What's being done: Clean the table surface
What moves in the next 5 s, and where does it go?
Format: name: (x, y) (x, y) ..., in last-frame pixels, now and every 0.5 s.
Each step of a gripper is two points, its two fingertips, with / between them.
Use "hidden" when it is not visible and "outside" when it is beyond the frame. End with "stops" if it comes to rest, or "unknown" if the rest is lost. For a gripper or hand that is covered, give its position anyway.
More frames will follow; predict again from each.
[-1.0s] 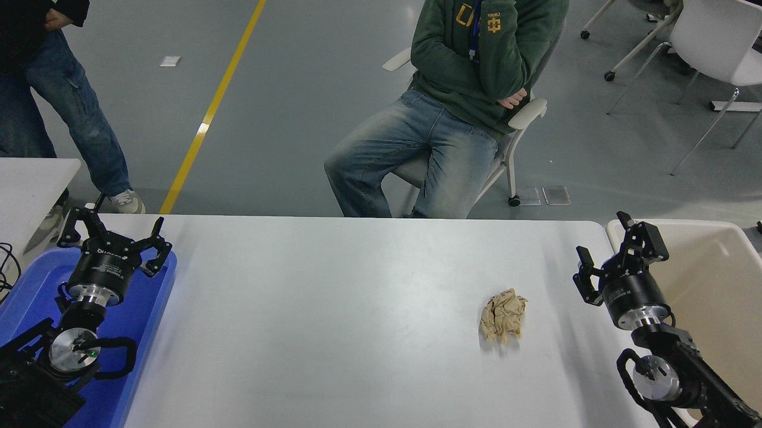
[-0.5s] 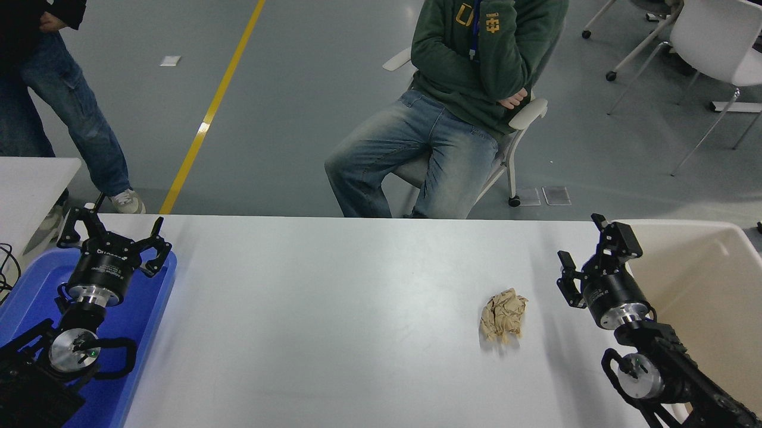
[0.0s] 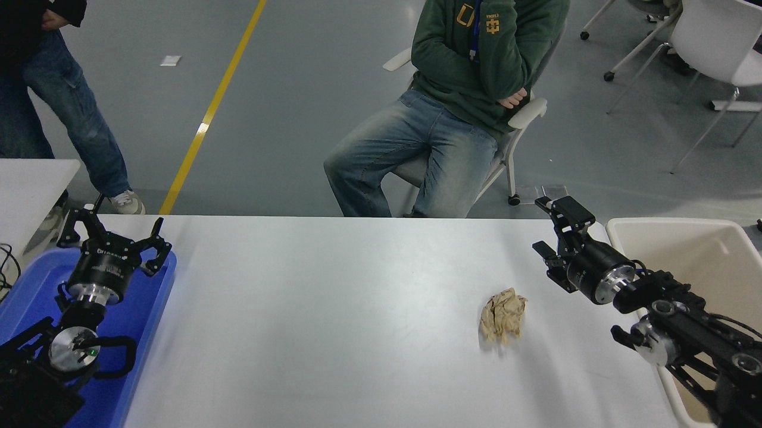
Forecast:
crumpled brown paper ball: (504, 316) (504, 316) (504, 316) (504, 316) (504, 316) (500, 315) (499, 314) (499, 313) (496, 305) (512, 278) (545, 256)
robot's right gripper: (535, 193)/(536, 234) (506, 222)/(529, 260) (491, 284)/(534, 304) (475, 293)/(520, 307) (473, 300)/(517, 313) (468, 303)/(511, 316) (469, 304)/(512, 315) (481, 310)/(493, 313) (477, 303)/(477, 303) (491, 275)/(491, 275) (516, 249)/(516, 249)

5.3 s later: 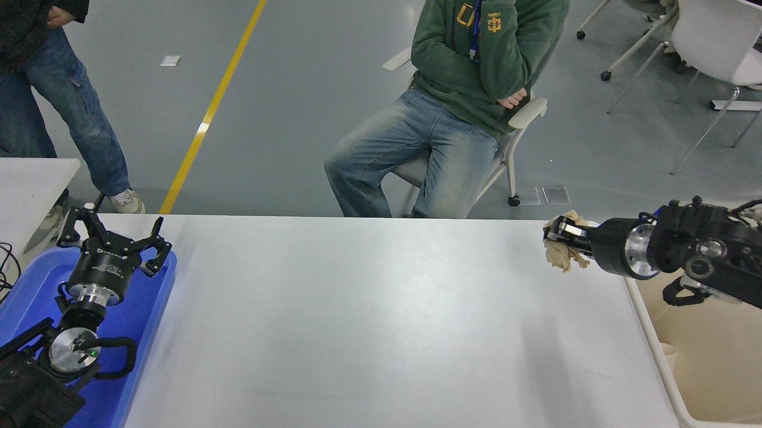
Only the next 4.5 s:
crumpled brown paper ball: (567, 241) (634, 227) (691, 264) (726, 305) (737, 321) (720, 312) hidden hidden hidden hidden
robot's right gripper: (540, 237)/(540, 237) (610, 207)/(610, 207) (685, 243)/(685, 243) (724, 288)/(724, 288) (744, 311)/(744, 311) (725, 273)/(742, 319) (723, 270)/(737, 316) (729, 269)/(735, 316) (719, 242)/(698, 285) (648, 217)/(619, 254)

